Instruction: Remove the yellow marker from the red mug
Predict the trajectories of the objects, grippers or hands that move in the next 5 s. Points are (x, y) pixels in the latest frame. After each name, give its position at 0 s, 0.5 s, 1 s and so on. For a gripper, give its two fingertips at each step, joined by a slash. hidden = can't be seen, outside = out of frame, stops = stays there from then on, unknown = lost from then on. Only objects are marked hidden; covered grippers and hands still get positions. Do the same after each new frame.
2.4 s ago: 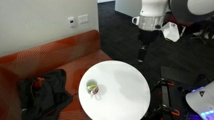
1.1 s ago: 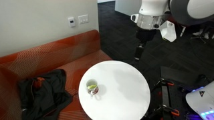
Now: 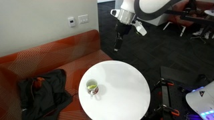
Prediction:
gripper: (114, 45)/(114, 53) (110, 48)/(111, 54) (106, 51)/(110, 56) (105, 53)/(114, 56) (101, 58)/(112, 62) (100, 61)/(111, 65) (100, 64)/(111, 68) (94, 71)/(106, 76) (92, 73)/(104, 78) (94, 75)/(105, 79) (92, 75)/(103, 80)

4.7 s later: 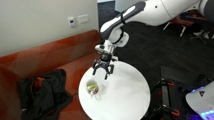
gripper: (94, 75)/(105, 79) (91, 76)/(101, 80) (89, 79)/(98, 84) (89, 81)/(96, 85) (89, 83)/(96, 86) (88, 84)/(94, 87) (86, 84)/(93, 87) (87, 85)/(93, 88) (88, 87)/(91, 88) (88, 87)/(90, 87) (86, 84)/(88, 85)

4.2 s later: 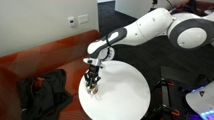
yellow marker: (92, 87) (92, 84) (92, 82) (93, 80) (107, 79) (115, 80) (118, 81) (120, 83) (119, 81) (119, 80) (119, 79)
gripper: (89, 87)/(91, 88) (87, 86)/(89, 87) (86, 83)/(88, 84) (90, 80)/(93, 81) (105, 79)/(108, 80) (114, 79)/(116, 80) (117, 81)/(119, 82) (118, 83)/(120, 84) (113, 79)/(115, 80) (113, 78)/(114, 80) (115, 79)/(116, 81)

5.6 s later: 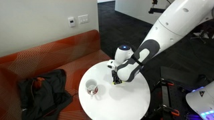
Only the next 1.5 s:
gripper: (114, 82)/(115, 83) (113, 81)/(114, 84) (111, 78)/(115, 85) (112, 73)/(117, 82)

